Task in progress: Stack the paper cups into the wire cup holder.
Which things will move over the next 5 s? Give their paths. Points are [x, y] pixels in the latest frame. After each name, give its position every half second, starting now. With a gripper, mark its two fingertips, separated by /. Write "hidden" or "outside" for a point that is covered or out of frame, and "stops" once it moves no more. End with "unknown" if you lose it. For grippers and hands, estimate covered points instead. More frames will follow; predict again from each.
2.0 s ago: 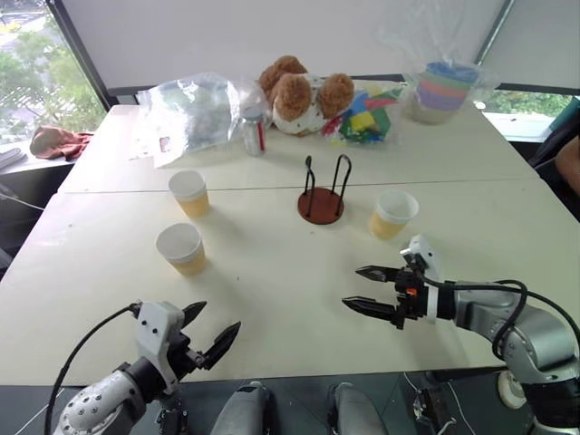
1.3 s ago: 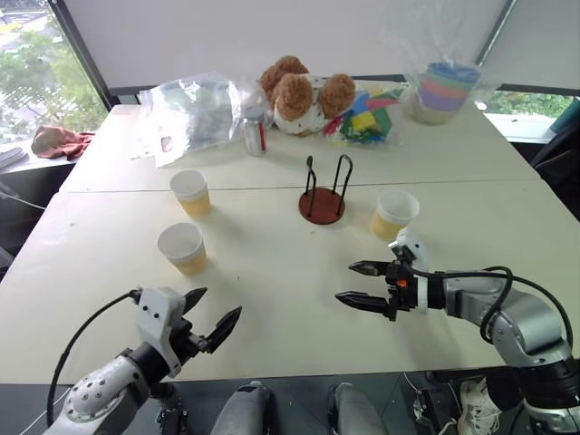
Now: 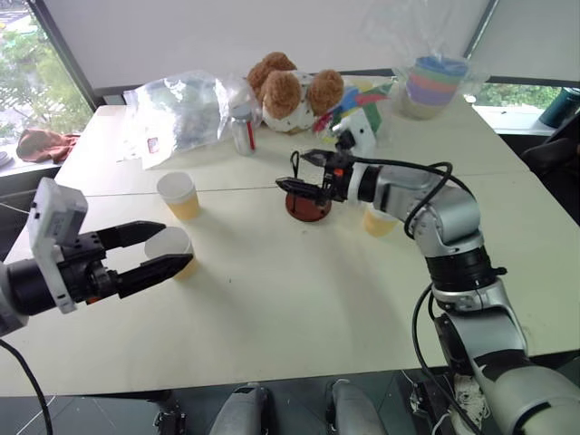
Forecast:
wire cup holder with wooden base: [310, 192] [308, 191] [305, 203] [301, 222] [294, 242] [299, 245] [304, 248] [296, 248] [302, 248] stops
yellow and white paper cup: [384, 212] [383, 212] [383, 212] [382, 211] [381, 211] [384, 212] [386, 213] [378, 211] [382, 211] [346, 185] [318, 189]
left gripper: [167, 226]/[194, 256] [166, 214]/[194, 246] [168, 213]/[195, 243] [173, 213]/[199, 244] [177, 214]/[202, 245] [188, 215]/[210, 248] [208, 221]/[225, 261] [221, 228]/[237, 272] [216, 231]/[232, 272] [211, 234]/[226, 275] [209, 235]/[225, 276]
right gripper: [299, 156]/[275, 181] [297, 163]/[275, 182] [293, 180]/[278, 189] [288, 200]/[277, 208] [279, 222]/[272, 229] [306, 173]/[292, 186] [369, 128]/[349, 150] [381, 188]/[379, 216] [376, 210]/[372, 219] [349, 184]/[344, 198] [327, 188]/[324, 205]

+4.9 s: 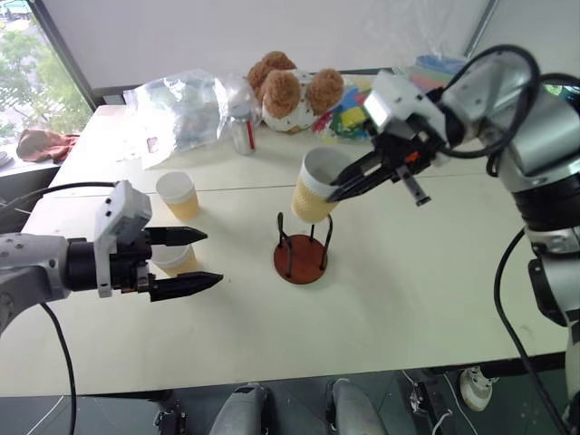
yellow and white paper cup: [320, 184] [310, 208] [304, 240] [304, 240] [304, 240] [304, 240] [305, 240] [305, 240] [304, 238] [304, 237] [312, 238]
yellow and white paper cup: [172, 253] [172, 253] [172, 253] [172, 253] [171, 253] [184, 245] [261, 204] [306, 189] [300, 207] [303, 224] [313, 232]
left gripper: [208, 236]/[224, 276] [209, 235]/[227, 275] [201, 230]/[220, 270] [132, 222]/[142, 268] [163, 245]/[167, 283] [184, 251]/[188, 258] [255, 200]/[260, 214] [298, 181]/[302, 197] [288, 191]/[288, 207] [254, 149]/[251, 177] [189, 149]/[192, 179]
right gripper: [330, 183]/[326, 200] [317, 208]/[314, 223] [304, 191]/[324, 229] [305, 201]/[322, 243] [306, 207]/[314, 248] [319, 201]/[321, 242] [361, 205]/[353, 240] [391, 207]/[375, 239] [390, 202]/[372, 234] [367, 173]/[351, 214] [329, 177]/[320, 223]

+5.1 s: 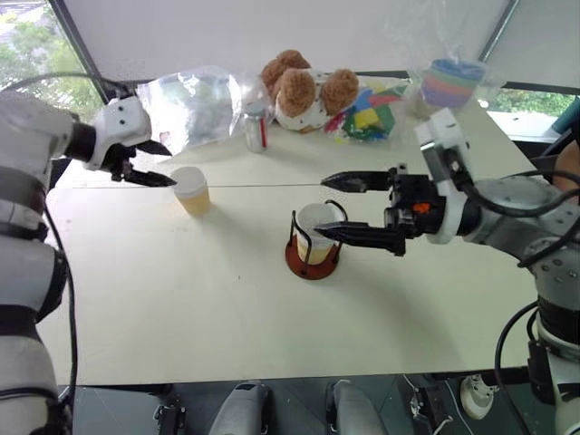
yellow and white paper cup: [191, 190] [189, 190] [187, 190] [245, 130] [311, 188] [312, 190] [314, 200] [319, 208] [319, 208] [315, 201] [320, 187]
left gripper: [172, 154]/[178, 183] [185, 185]/[187, 211] [194, 199]/[197, 206] [240, 139]/[246, 147] [300, 184]/[306, 208] [305, 187]/[309, 208] [312, 162]/[306, 197] [322, 127]/[304, 179] [315, 161]/[300, 203] [312, 183]/[314, 199] [316, 177]/[316, 190]
right gripper: [320, 182]/[313, 228] [327, 176]/[318, 218] [338, 172]/[326, 213] [385, 203]/[372, 237] [393, 208]/[378, 242] [392, 207]/[374, 238] [387, 202]/[370, 233] [382, 198]/[366, 227] [380, 205]/[363, 233] [388, 203]/[369, 230] [391, 202]/[371, 228]

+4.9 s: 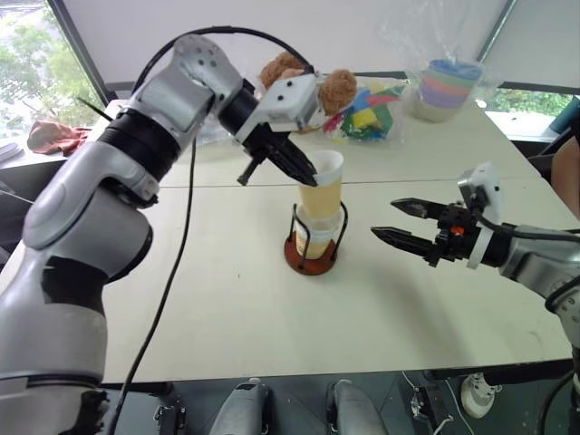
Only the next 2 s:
yellow and white paper cup: [321, 184] [316, 201] [312, 215] [312, 224] [315, 225]
left gripper: [317, 173]/[317, 186] [313, 194]/[312, 206] [310, 157]/[305, 180] [261, 163]/[264, 184] [188, 206]/[208, 213]
right gripper: [391, 202]/[371, 228] [391, 202]/[371, 227] [392, 200]/[372, 225] [401, 197]/[378, 216] [411, 194]/[385, 203]

